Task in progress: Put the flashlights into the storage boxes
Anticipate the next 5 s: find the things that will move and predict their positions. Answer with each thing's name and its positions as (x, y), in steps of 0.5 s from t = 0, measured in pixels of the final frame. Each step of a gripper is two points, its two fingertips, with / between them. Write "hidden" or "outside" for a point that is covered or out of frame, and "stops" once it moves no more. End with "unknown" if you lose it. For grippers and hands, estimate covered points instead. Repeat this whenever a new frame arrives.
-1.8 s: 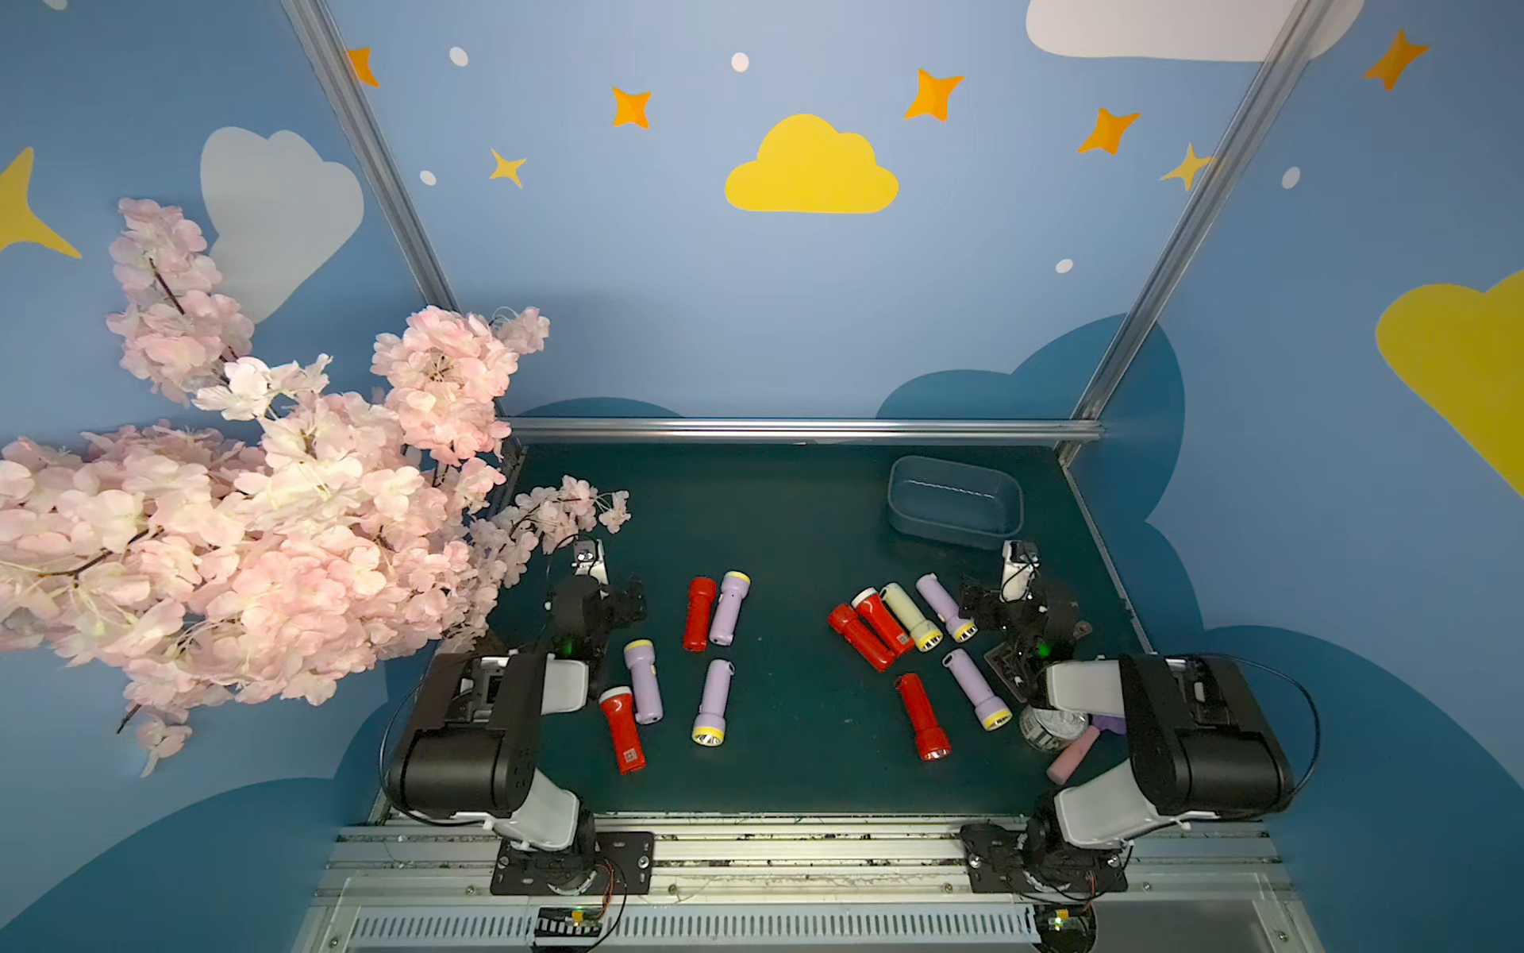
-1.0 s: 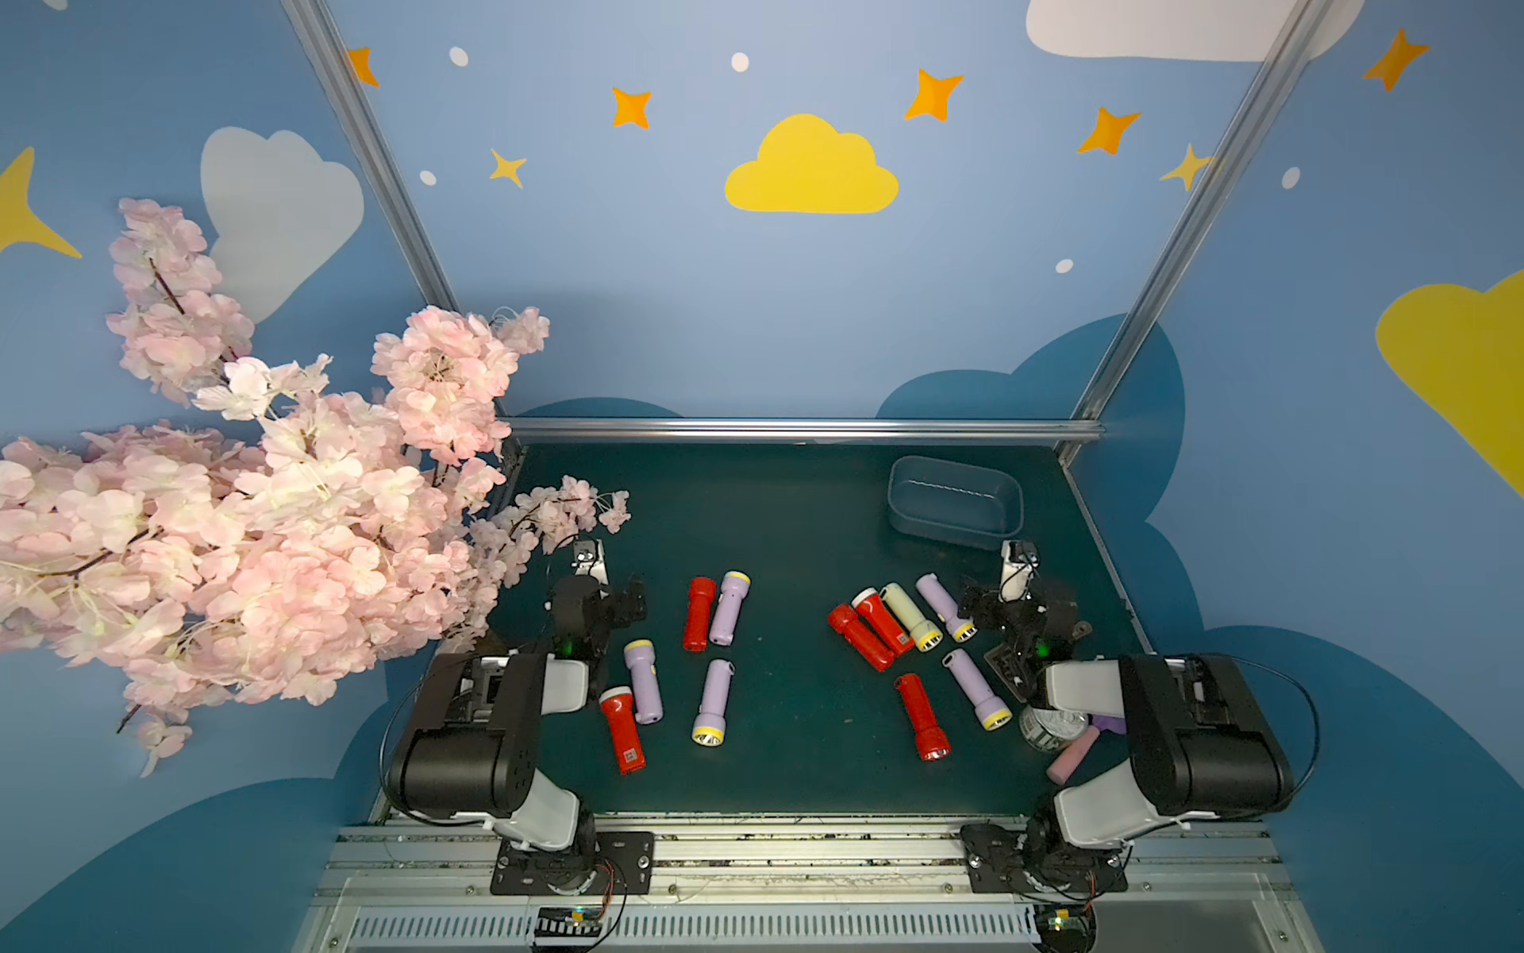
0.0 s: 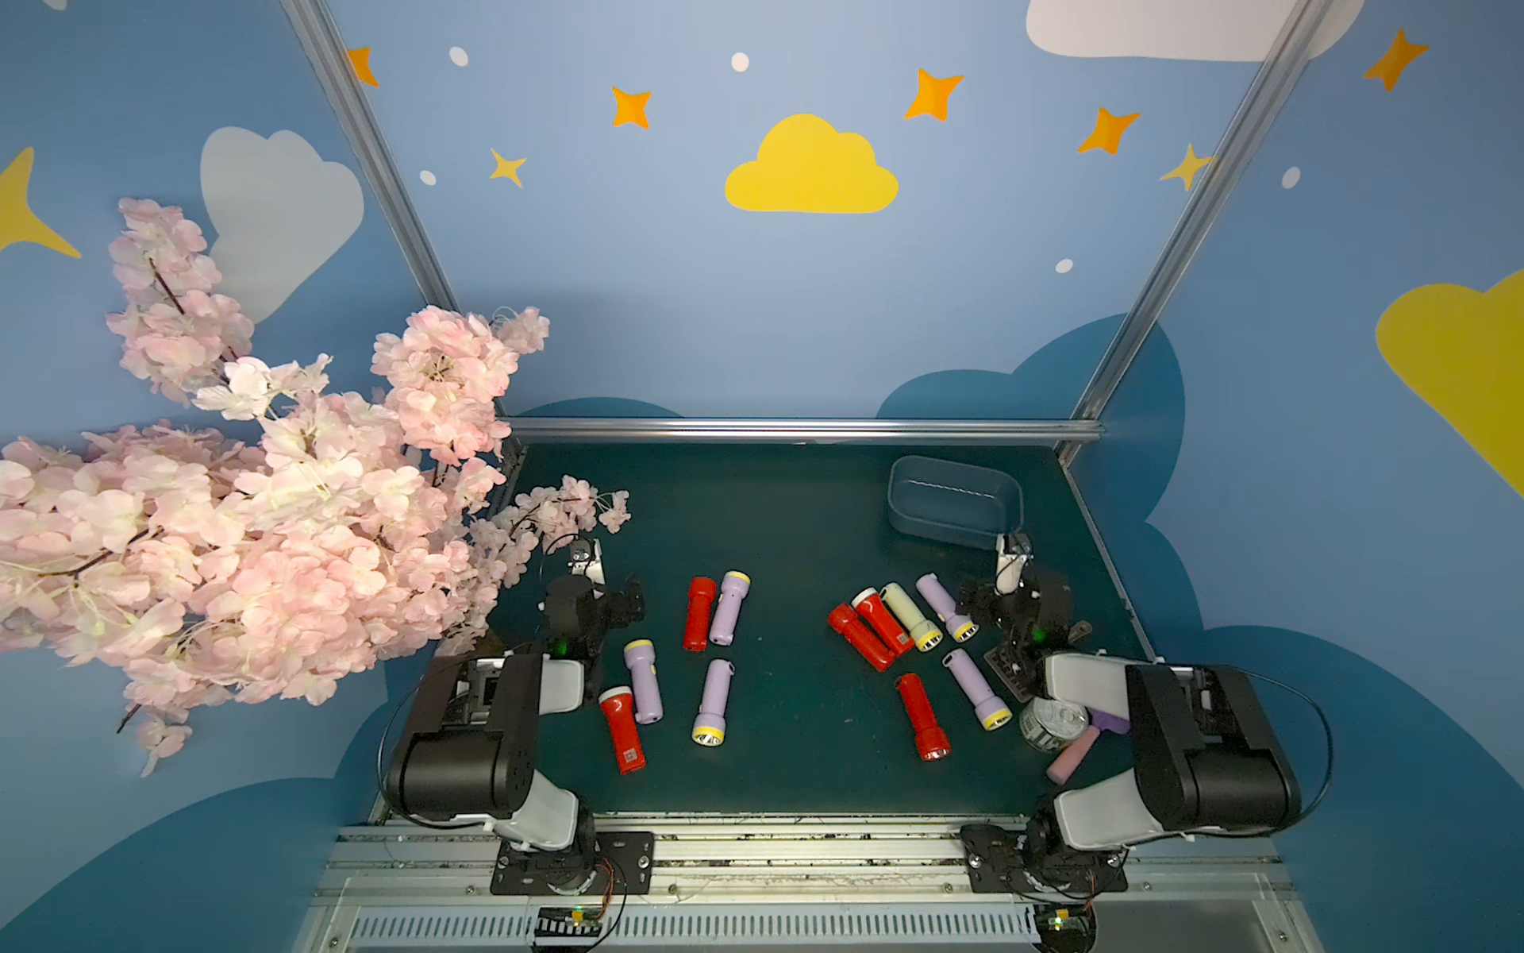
blue storage box: (955, 503) (955, 503) (955, 503) (954, 503) (950, 503) (939, 504) (912, 507) (864, 515) (831, 521) stops
left gripper: (638, 591)/(638, 612) (687, 583)/(684, 607) (741, 585)/(732, 617) (787, 597)/(770, 638) (784, 605)/(767, 644) (778, 614)/(760, 655) (764, 627)/(745, 669) (754, 639)/(733, 684) (750, 644)/(731, 689) (765, 631)/(749, 673) (806, 600)/(791, 639)
right gripper: (962, 588)/(967, 615) (941, 533)/(942, 561) (918, 500)/(919, 527) (895, 488)/(899, 511) (884, 491)/(891, 507) (868, 492)/(877, 506) (838, 493)/(848, 510) (789, 508)/(799, 525) (765, 515)/(774, 534) (831, 500)/(841, 524) (888, 526)/(900, 552)

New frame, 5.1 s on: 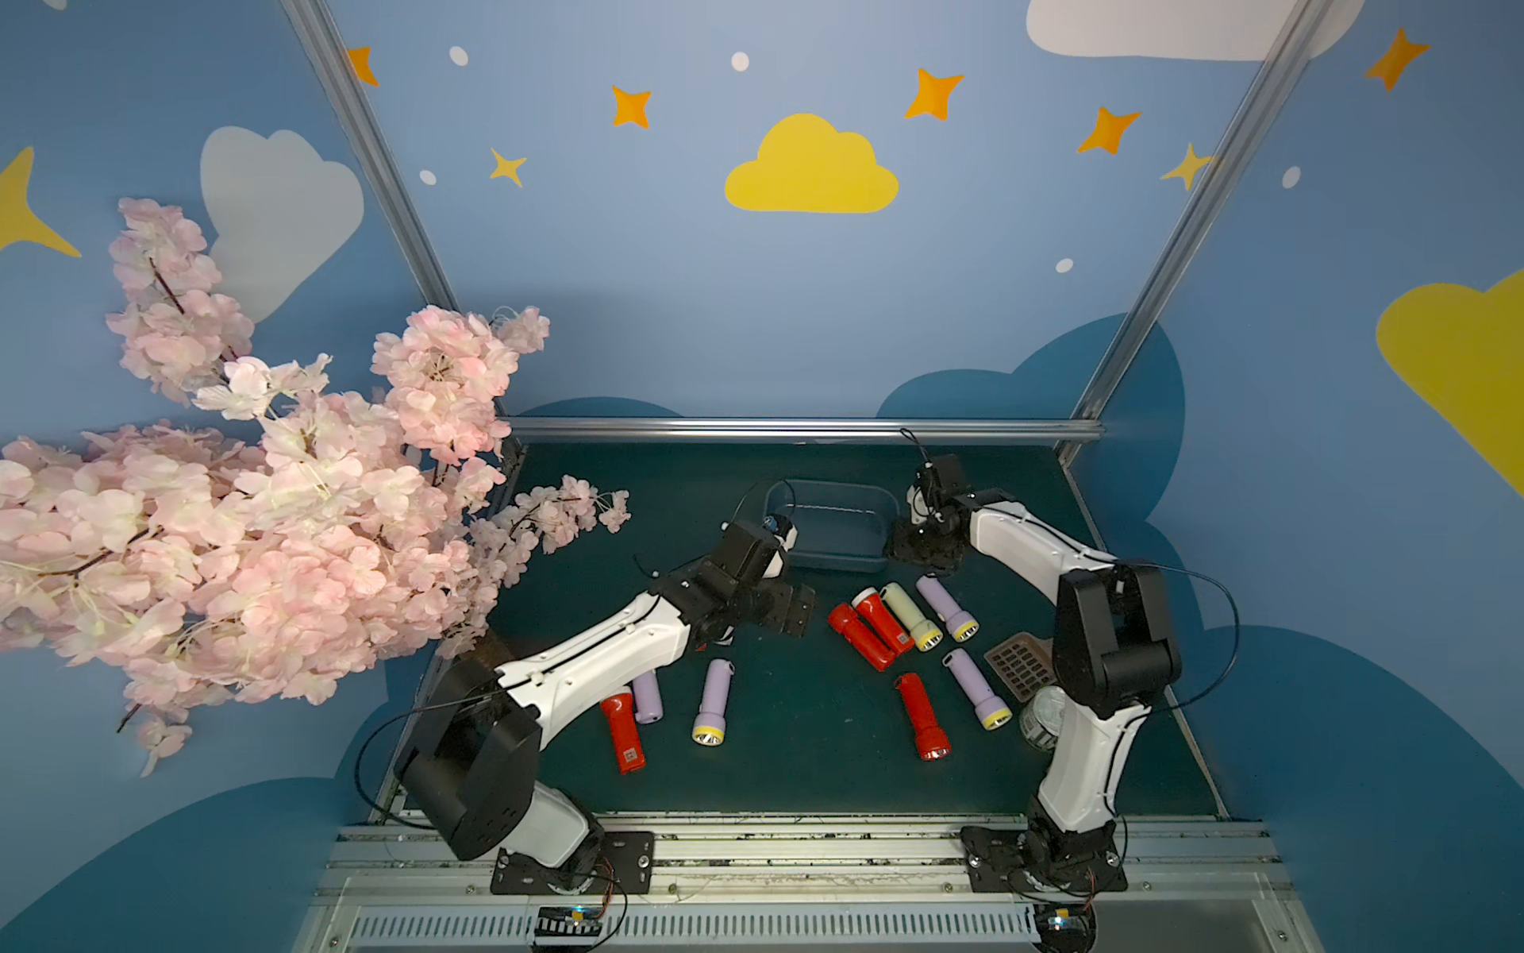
left gripper: (814, 593)/(800, 631) (810, 619)/(795, 660) (771, 639)/(760, 681) (763, 623)/(753, 664) (766, 602)/(757, 642) (775, 604)/(765, 645) (770, 610)/(759, 654) (762, 615)/(751, 660) stops
right gripper: (895, 534)/(907, 560) (910, 546)/(922, 569) (895, 550)/(907, 577) (911, 546)/(921, 577) (912, 552)/(922, 583) (883, 594)/(896, 625) (864, 622)/(881, 653) (853, 639)/(876, 648) (849, 645)/(875, 637) (842, 644)/(868, 634) (837, 643)/(861, 634)

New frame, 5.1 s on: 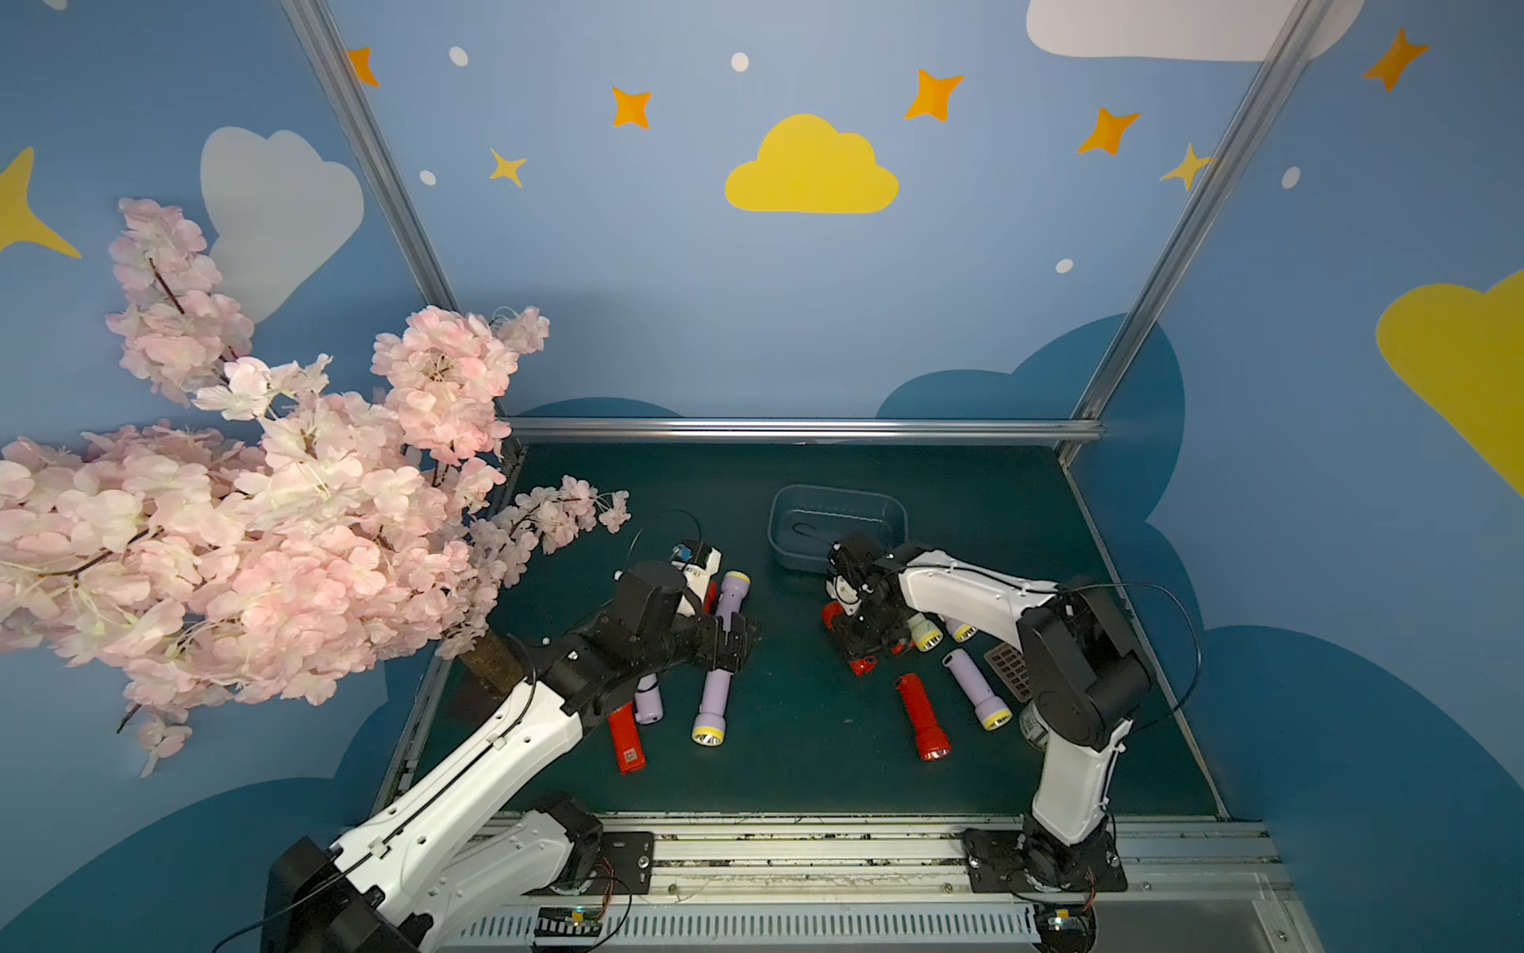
red flashlight: (845, 636) (833, 603) (809, 537) (805, 517) stops
left gripper: (757, 624)/(743, 669) (757, 627)/(741, 672) (757, 626)/(741, 672) (757, 624)/(743, 670) (757, 622)/(745, 665) (757, 620)/(745, 663) (757, 619)/(745, 662) (771, 636)/(757, 679) (801, 672)/(783, 715) (828, 714)/(806, 755) (822, 713)/(802, 754)
right gripper: (836, 643)/(860, 634) (824, 610)/(848, 600) (800, 544)/(823, 535) (794, 524)/(818, 517) (789, 528)/(813, 521) (784, 531)/(810, 524) (783, 520)/(815, 521) (808, 522)/(837, 532) (851, 589)/(882, 599) (871, 628)/(902, 619) (870, 630)/(899, 619)

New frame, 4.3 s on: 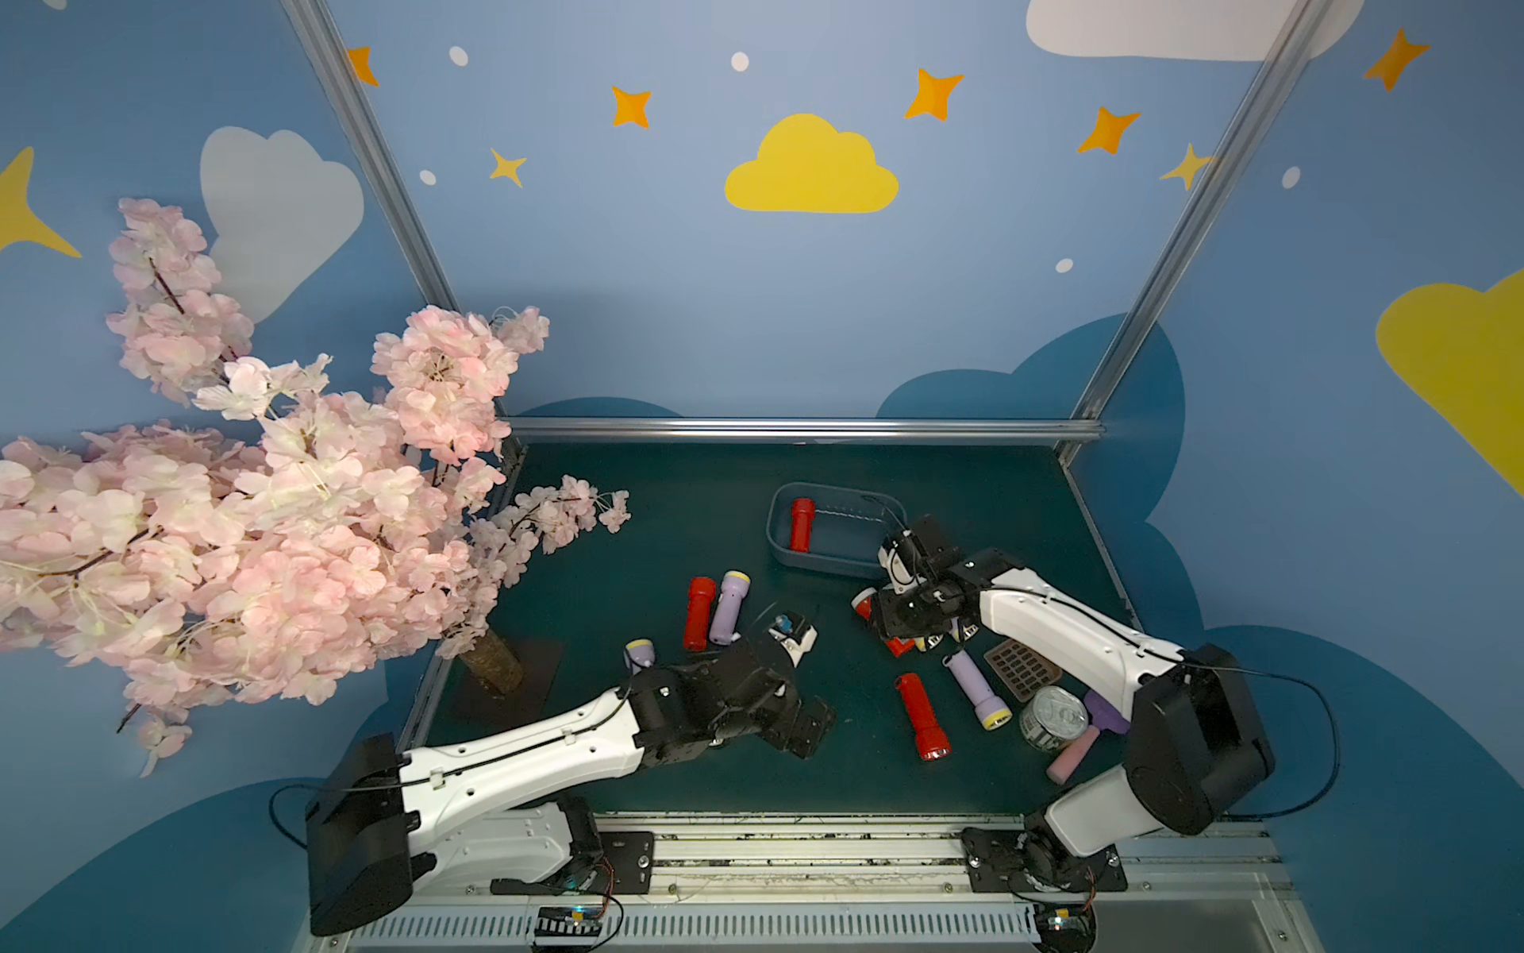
red flashlight with white rim: (881, 622) (880, 623) (880, 623) (879, 624) (875, 624) (874, 627) (872, 610) (855, 567) (833, 524) stops
left gripper: (831, 715)/(807, 755) (825, 713)/(803, 754) (818, 712)/(799, 754) (812, 710)/(795, 753) (805, 705)/(786, 751) (800, 701)/(781, 749) (789, 699)/(769, 748) (777, 681)/(759, 730) (770, 651)/(755, 698) (771, 624)/(757, 667) (769, 622)/(757, 665)
right gripper: (872, 627)/(903, 619) (871, 629)/(900, 619) (870, 631)/(898, 619) (869, 634)/(895, 619) (865, 631)/(890, 621) (863, 633)/(887, 623) (861, 615)/(884, 606) (843, 572)/(868, 565) (822, 528)/(847, 525) stops

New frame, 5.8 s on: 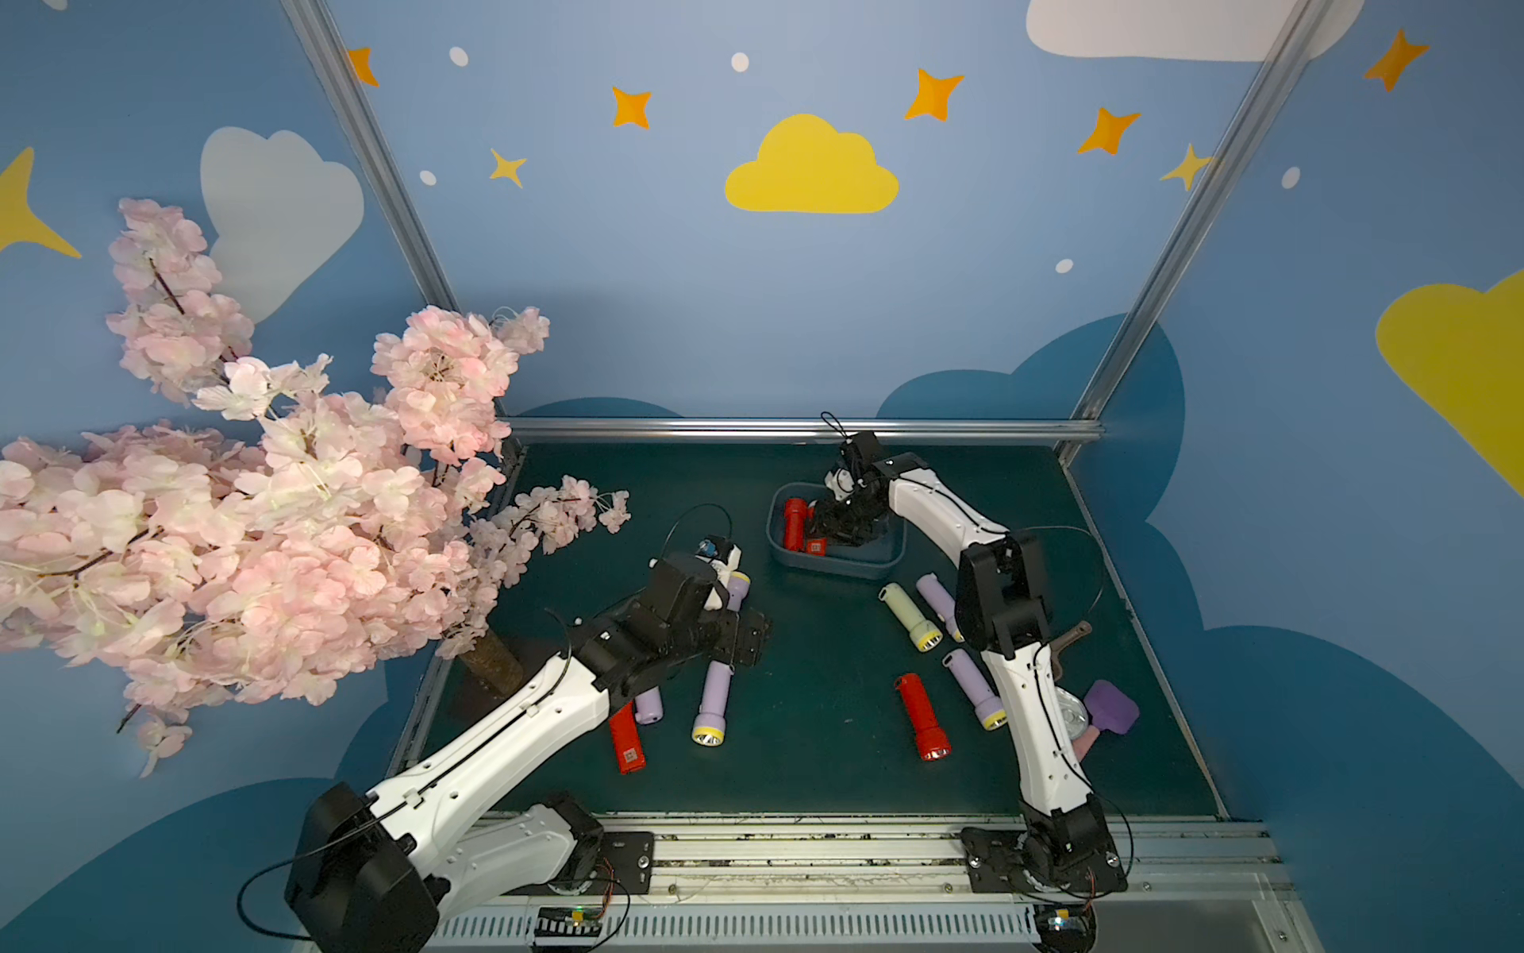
red flashlight: (924, 717) (924, 717) (924, 717) (924, 717) (924, 717) (924, 717) (919, 712) (898, 667) (877, 623) (862, 574) (857, 519)
left gripper: (771, 619)/(757, 662) (772, 626)/(757, 669) (773, 633)/(757, 676) (805, 669)/(786, 712) (836, 727)/(810, 772) (819, 722)/(800, 770) (810, 720)/(791, 767) (796, 704)/(777, 752) (782, 688)/(763, 736) (772, 666)/(754, 712) (767, 634)/(753, 677)
right gripper: (805, 527)/(836, 529) (828, 537)/(857, 546) (851, 548)/(878, 563) (891, 636)/(919, 646) (907, 700)/(941, 703) (900, 698)/(936, 696) (903, 691)/(929, 686) (881, 645)/(908, 641) (860, 599)/(887, 596) (847, 549)/(873, 549) (845, 493)/(872, 498)

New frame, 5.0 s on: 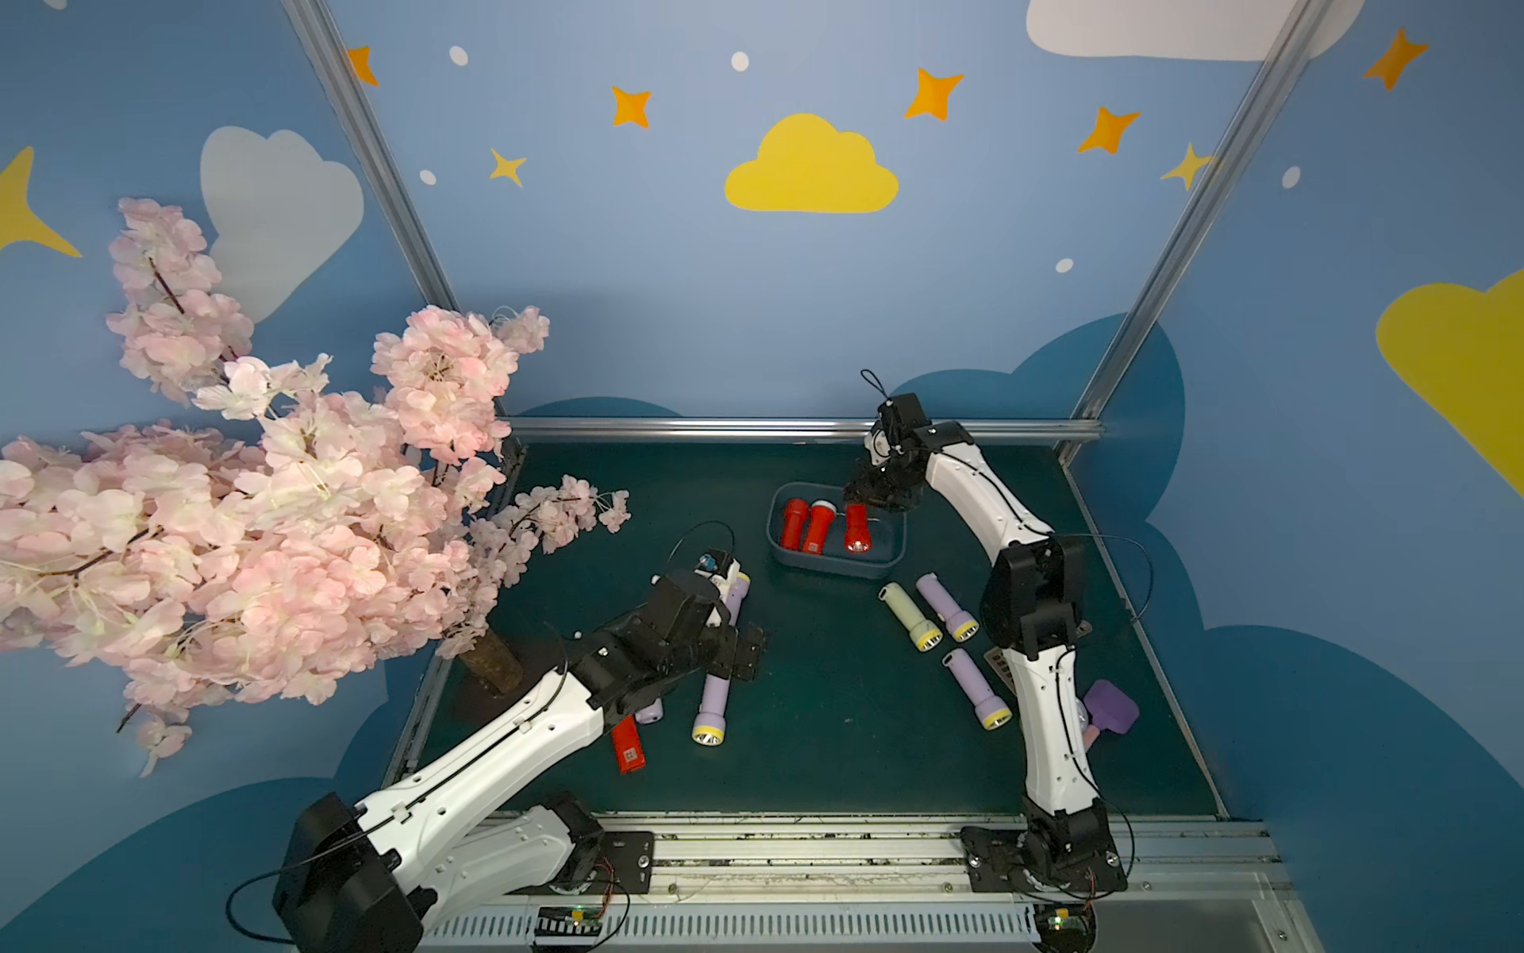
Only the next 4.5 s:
left gripper: (767, 634)/(753, 677) (767, 629)/(753, 674) (767, 629)/(753, 672) (764, 629)/(750, 672) (759, 631)/(744, 677) (770, 646)/(753, 693) (808, 672)/(790, 717) (821, 679)/(801, 725) (799, 669)/(784, 716) (788, 657)/(774, 705)
right gripper: (845, 493)/(872, 498) (836, 507)/(862, 512) (831, 505)/(857, 512) (831, 507)/(860, 517) (839, 511)/(869, 524) (868, 560)/(896, 573) (907, 624)/(935, 635) (914, 625)/(943, 634) (909, 620)/(939, 625) (897, 617)/(928, 613)

